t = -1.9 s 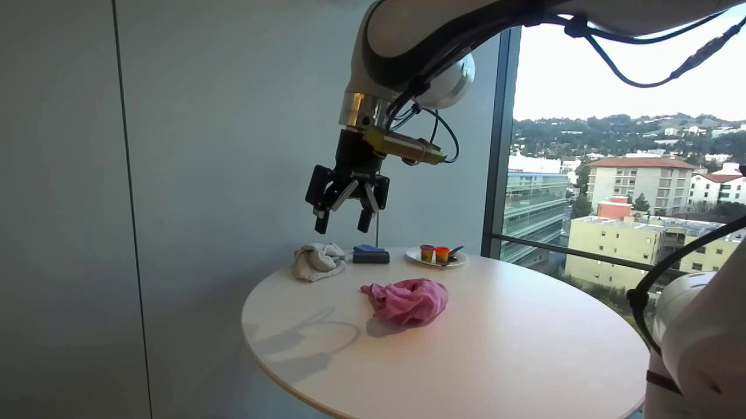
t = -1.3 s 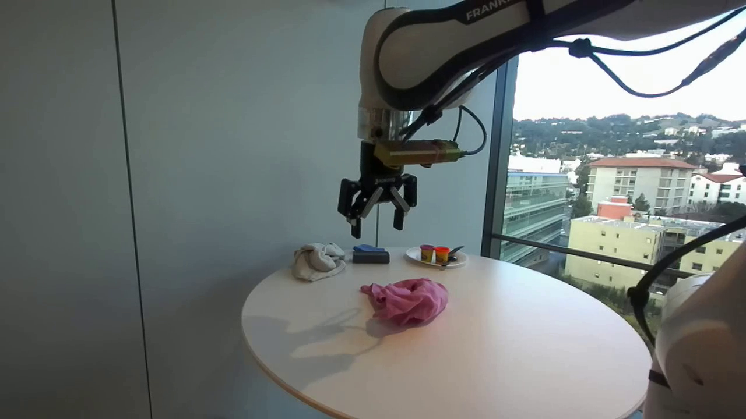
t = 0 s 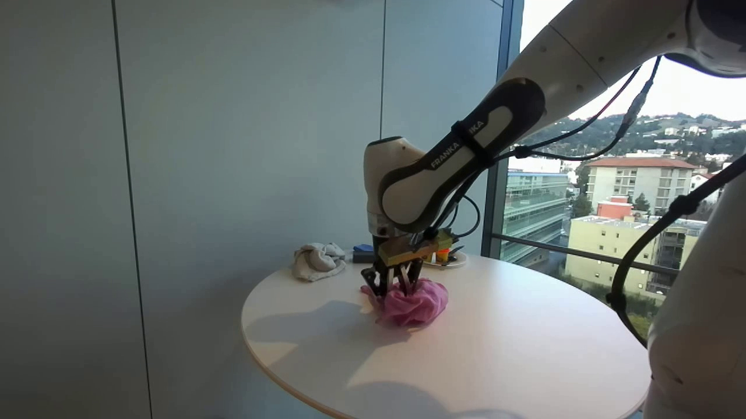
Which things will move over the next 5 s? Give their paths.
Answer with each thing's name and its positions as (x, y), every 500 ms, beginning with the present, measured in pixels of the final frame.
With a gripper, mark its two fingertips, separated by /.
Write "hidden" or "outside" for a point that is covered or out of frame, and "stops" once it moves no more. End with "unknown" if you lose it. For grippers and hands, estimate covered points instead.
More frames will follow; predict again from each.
pink garment: (407, 301) (405, 288) (436, 304) (448, 328) (449, 340) (452, 345) (452, 345) (452, 345) (452, 345) (452, 345) (445, 345)
gripper: (403, 300)/(387, 306) (401, 262)/(400, 262) (467, 253)/(464, 254) (501, 305)/(498, 308) (486, 323)/(477, 329) (455, 272)/(424, 290) (432, 279)/(394, 299) (452, 296)/(414, 320) (455, 316)/(425, 332) (433, 333)/(424, 337) (419, 335)/(415, 336)

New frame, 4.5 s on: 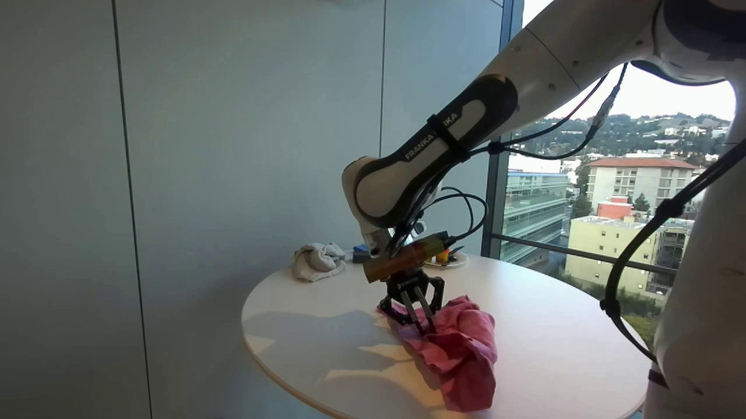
gripper: (435, 332)/(424, 337) (419, 336)/(415, 337) (430, 299)/(426, 300) (467, 273)/(459, 277) (418, 272)/(386, 279) (410, 309)/(366, 312) (444, 317)/(396, 325) (463, 320)/(418, 330) (433, 322)/(390, 323) (426, 331)/(383, 331) (423, 316)/(381, 314)

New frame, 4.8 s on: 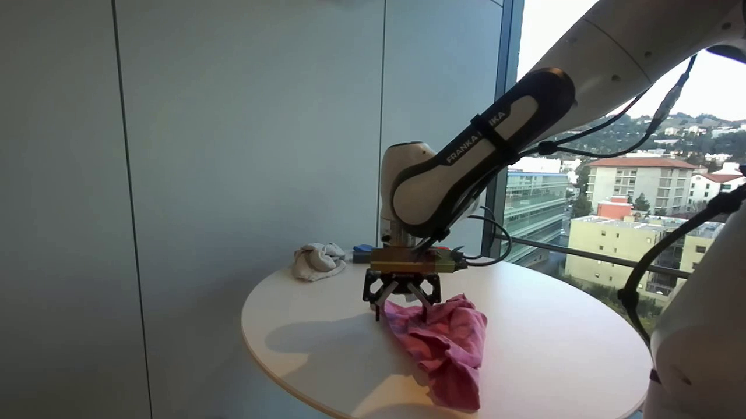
pink garment: (443, 343) (443, 343) (443, 343) (443, 343) (437, 342) (438, 343) (439, 343) (448, 342) (421, 324) (379, 294) (361, 315)
gripper: (422, 319)/(380, 318) (432, 323)/(389, 322) (442, 332)/(400, 331) (432, 337)/(413, 337) (424, 337)/(416, 336) (433, 330)/(400, 331) (427, 332)/(411, 333) (431, 322)/(427, 323) (428, 281)/(424, 282) (384, 249)/(380, 250) (372, 252)/(348, 255)

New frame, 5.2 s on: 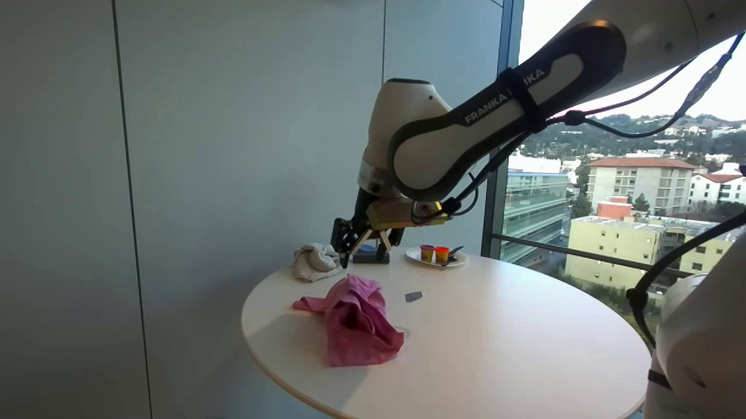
pink garment: (354, 324) (354, 324) (354, 324) (354, 324) (354, 324) (357, 324) (372, 326) (405, 330) (428, 333) stops
gripper: (377, 260)/(345, 264) (384, 273)/(353, 280) (379, 271)/(346, 277) (372, 277)/(343, 283) (360, 285)/(352, 287) (371, 290)/(368, 290) (435, 310)/(432, 311) (485, 308)/(483, 310) (488, 300)/(476, 310) (440, 285)/(404, 297) (396, 300)/(354, 298)

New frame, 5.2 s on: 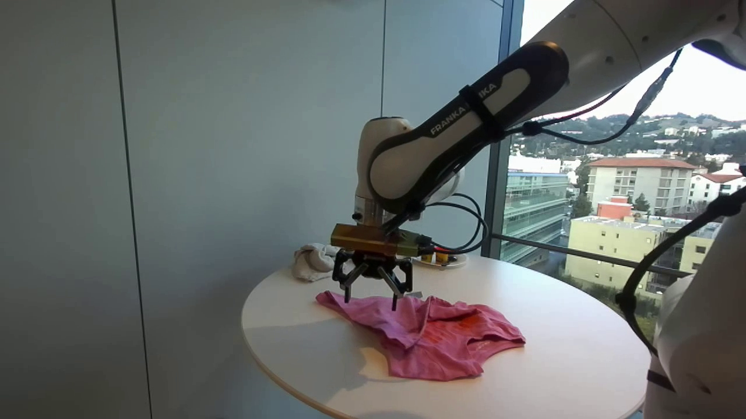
gripper: (392, 307)/(349, 300) (424, 333)/(376, 325) (427, 339)/(381, 328) (417, 343)/(386, 334) (399, 340)/(393, 338) (406, 339)/(384, 333) (411, 337)/(380, 330) (397, 335)/(392, 333) (414, 313)/(410, 313) (423, 276)/(415, 277) (425, 275)/(393, 277)

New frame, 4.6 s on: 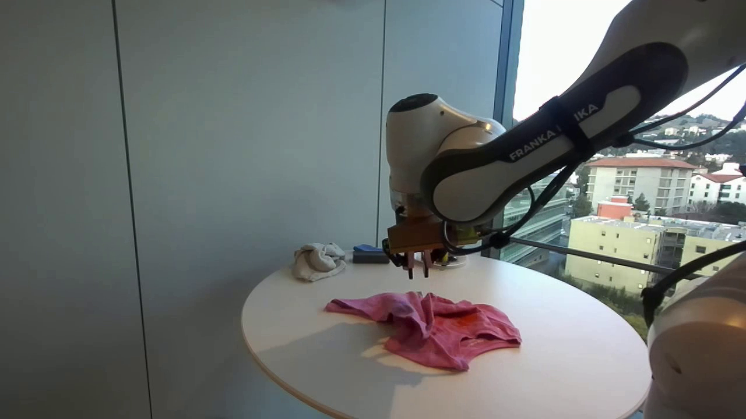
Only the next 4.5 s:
gripper: (424, 273)/(411, 275) (427, 282)/(391, 283) (447, 315)/(404, 317) (462, 315)/(417, 318) (470, 301)/(426, 300) (455, 308)/(414, 303) (440, 323)/(401, 313) (425, 324)/(406, 320) (411, 300)/(409, 300) (416, 262)/(413, 262)

